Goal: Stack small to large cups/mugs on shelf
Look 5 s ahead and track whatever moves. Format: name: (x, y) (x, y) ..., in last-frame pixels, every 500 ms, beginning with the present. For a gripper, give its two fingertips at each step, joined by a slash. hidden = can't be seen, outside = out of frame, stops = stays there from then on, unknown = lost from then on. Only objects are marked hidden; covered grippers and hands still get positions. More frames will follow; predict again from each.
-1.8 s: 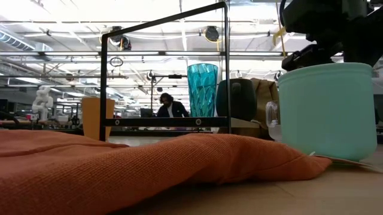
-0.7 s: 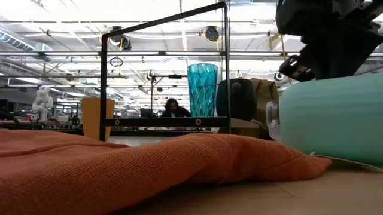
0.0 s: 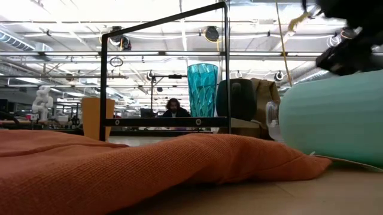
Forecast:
mint green mug: (344, 120) (335, 119) (317, 118) (310, 112) (327, 94) (353, 66) (341, 8) hidden hidden hidden hidden
robot's right gripper: outside outside/(346, 104) (374, 96)/(332, 107) (335, 114)/(309, 116) (310, 114)/(309, 114) (351, 78)/(350, 78) (351, 20)/(351, 20) outside outside outside outside

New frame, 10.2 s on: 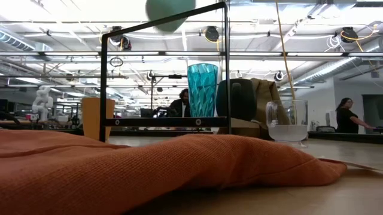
mint green mug: (170, 7) (171, 23) (167, 30) (166, 56) (173, 75) (180, 91) (184, 96) stops
robot's left gripper: outside (162, 3)/(163, 0) (148, 39)/(148, 37) (143, 59)/(143, 57) (154, 77)/(154, 75) (164, 86)/(164, 85) (167, 100)/(167, 98) (166, 104)/(166, 102) (167, 105)/(167, 103) (167, 110)/(168, 103) (167, 111)/(169, 102)

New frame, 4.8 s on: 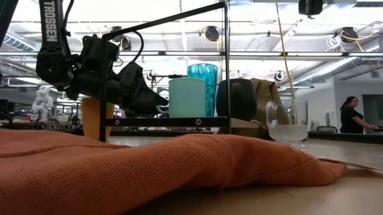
orange plastic cup: (98, 121) (95, 120) (91, 120) (87, 120) stops
robot's left gripper: (167, 111)/(169, 102) (166, 112)/(168, 102) (154, 106)/(155, 96) (135, 48)/(132, 24) outside outside outside outside outside outside outside
robot's right gripper: outside outside outside outside outside/(261, 1) outside/(257, 7) outside/(257, 10) outside/(261, 8) outside stops

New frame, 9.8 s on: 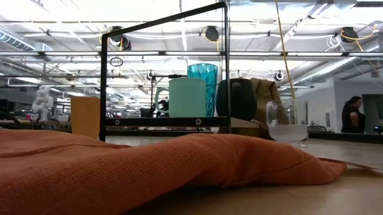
robot's right gripper: outside outside outside outside outside outside outside outside outside outside outside/(215, 27)

